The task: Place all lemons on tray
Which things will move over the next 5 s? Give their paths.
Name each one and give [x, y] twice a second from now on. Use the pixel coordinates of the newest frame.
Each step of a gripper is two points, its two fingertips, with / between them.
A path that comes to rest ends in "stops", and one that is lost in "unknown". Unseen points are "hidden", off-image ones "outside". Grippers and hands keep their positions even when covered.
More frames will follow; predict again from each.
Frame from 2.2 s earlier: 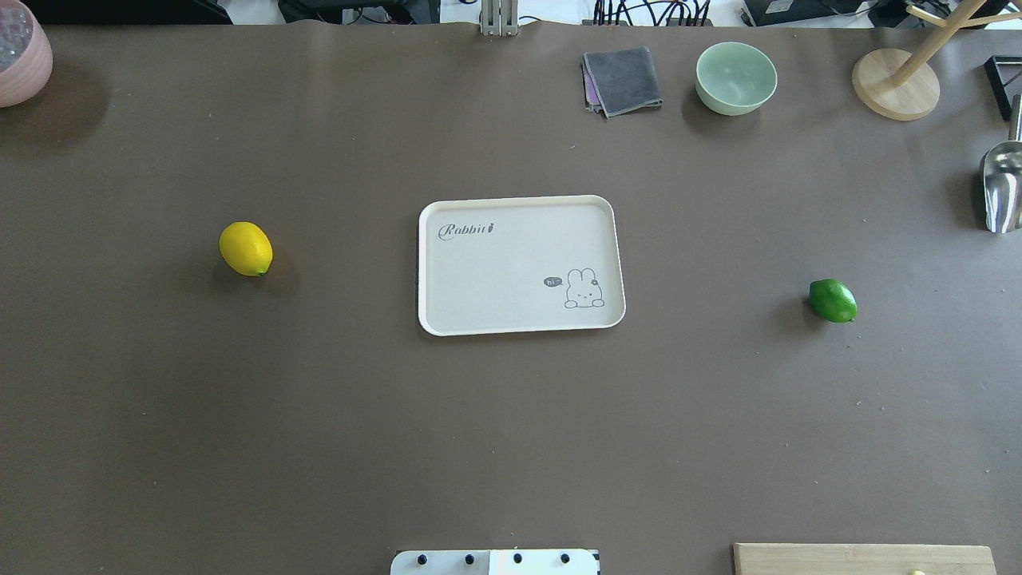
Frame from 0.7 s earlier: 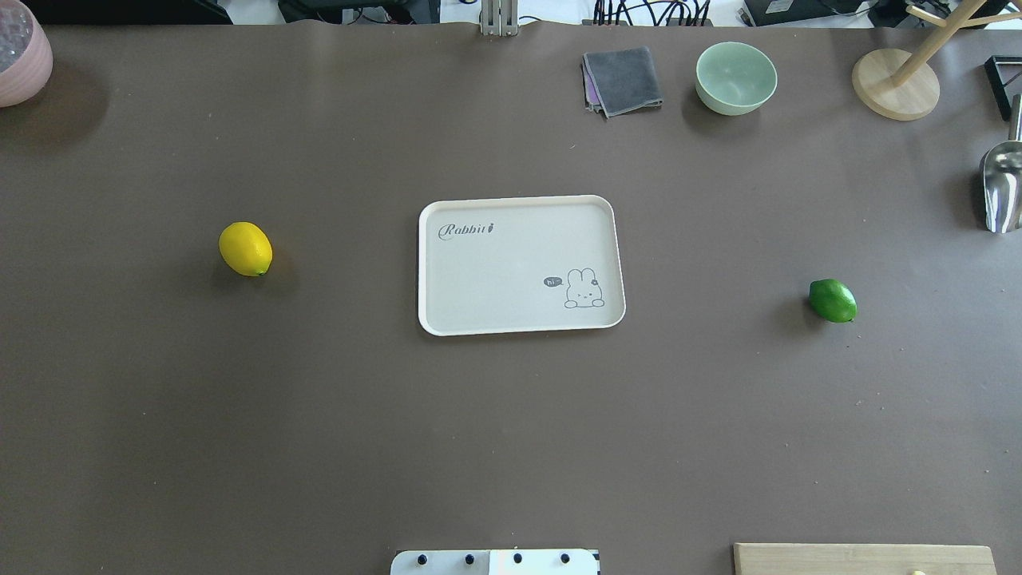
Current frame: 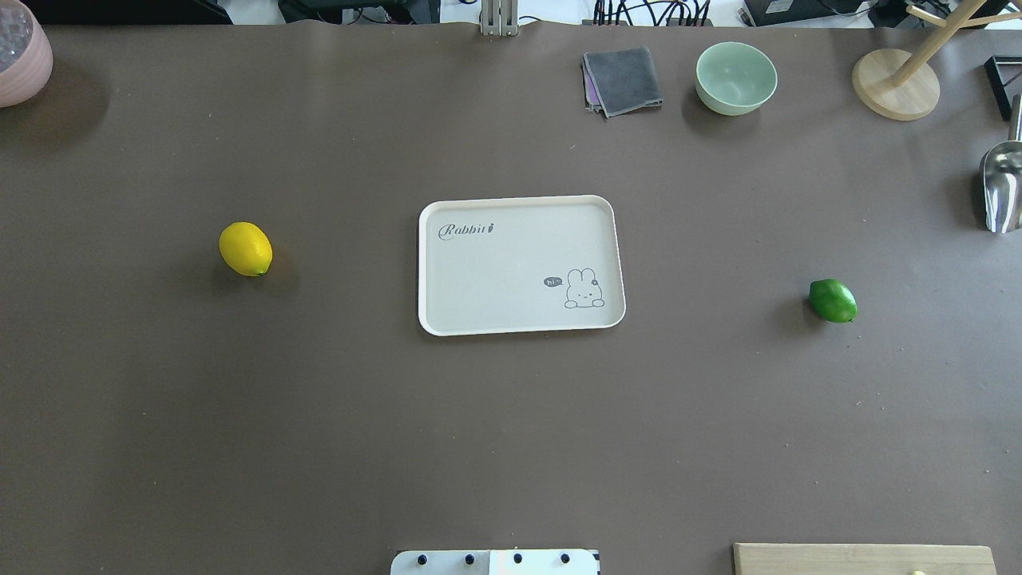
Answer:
yellow lemon: [246, 249] [246, 249] [246, 249] [246, 249] [246, 249] [246, 249] [246, 249] [246, 249] [246, 249] [250, 248] [281, 235]
robot's left gripper: outside outside outside outside outside [18, 222]/[84, 204] [134, 242]/[196, 220] [194, 249]/[251, 228] [207, 254]/[262, 234] [215, 259]/[265, 242] [240, 253]/[279, 237]
robot's right gripper: outside outside outside outside outside outside [949, 282]/[1000, 277] [902, 300]/[951, 290] [869, 312]/[917, 300] [850, 321]/[898, 308] [840, 322]/[887, 309]

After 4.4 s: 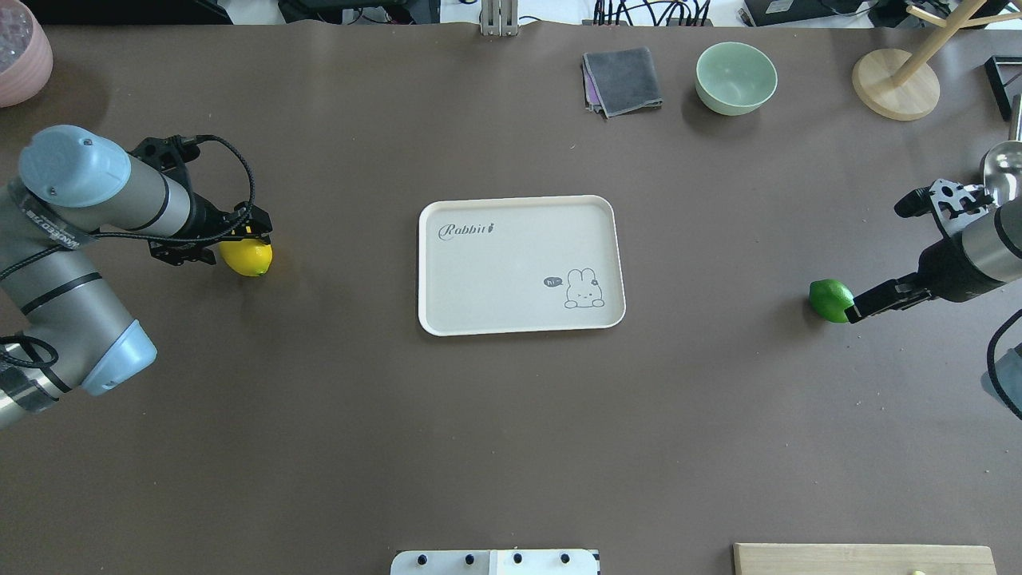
yellow lemon: [246, 249] [277, 236] [313, 227] [381, 251] [440, 283] [458, 289] [460, 286] stops
green lemon: [832, 300] [832, 300] [832, 300] [832, 300] [816, 289] [722, 257] [624, 259] [565, 271] stops
robot's left gripper: [214, 259]/[265, 241] [235, 255]/[274, 240] [293, 233]/[332, 214] [366, 264]/[405, 243] [422, 291]/[461, 272] [435, 296]/[474, 278] [431, 280]/[484, 258] [400, 258]/[457, 234] [379, 256]/[435, 232] [344, 242]/[401, 219] [200, 215]/[265, 212]
robot's right gripper: [852, 320]/[900, 307] [842, 323]/[889, 310] [822, 308]/[869, 295] [822, 305]/[856, 296] [807, 295]/[834, 289] [706, 248]/[736, 247] [587, 261]/[620, 265] [547, 268]/[580, 273] [546, 267]/[579, 273] [569, 246]/[624, 258] [760, 222]/[818, 229]

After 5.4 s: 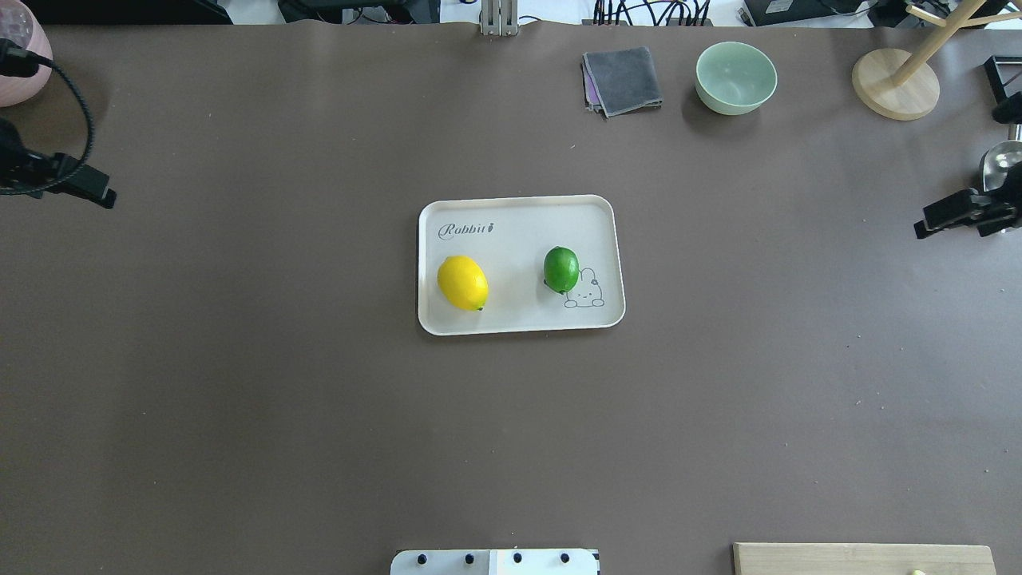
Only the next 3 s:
robot's left gripper: [46, 193]/[112, 203] outside outside outside outside outside outside
robot's right gripper: [920, 235]/[980, 232] outside outside outside outside outside outside

